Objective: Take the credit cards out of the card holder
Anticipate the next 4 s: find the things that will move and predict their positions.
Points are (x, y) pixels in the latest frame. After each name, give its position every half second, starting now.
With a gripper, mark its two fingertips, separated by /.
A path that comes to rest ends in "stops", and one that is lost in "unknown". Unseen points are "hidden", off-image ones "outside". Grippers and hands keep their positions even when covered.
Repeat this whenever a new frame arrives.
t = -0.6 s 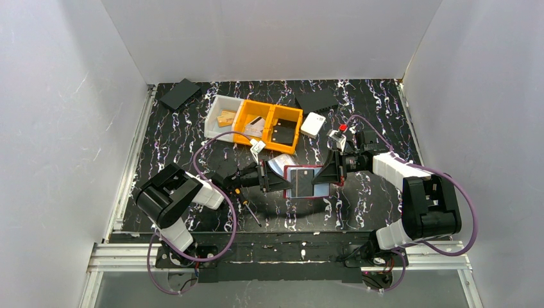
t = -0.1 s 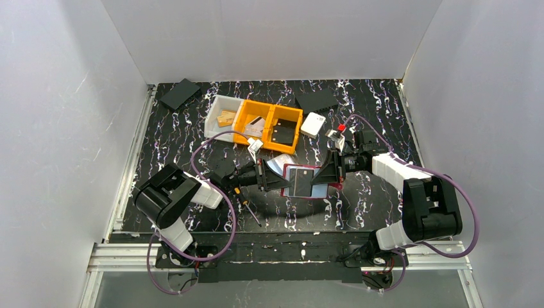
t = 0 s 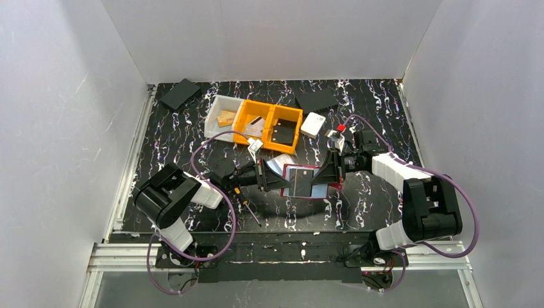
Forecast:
red card holder: (304, 181) (304, 181) (304, 181) (303, 181) (302, 182) (298, 183) (300, 193) (298, 199) (297, 200)
black credit card: (303, 182) (303, 182) (303, 182) (303, 182) (303, 182) (308, 179) (312, 175) stops
right gripper: (310, 183)/(312, 184) (310, 183)/(312, 184) (310, 183)/(312, 184) (310, 183)/(312, 184) (311, 182)/(313, 183) (316, 178)/(318, 179) (319, 175)/(321, 176) stops

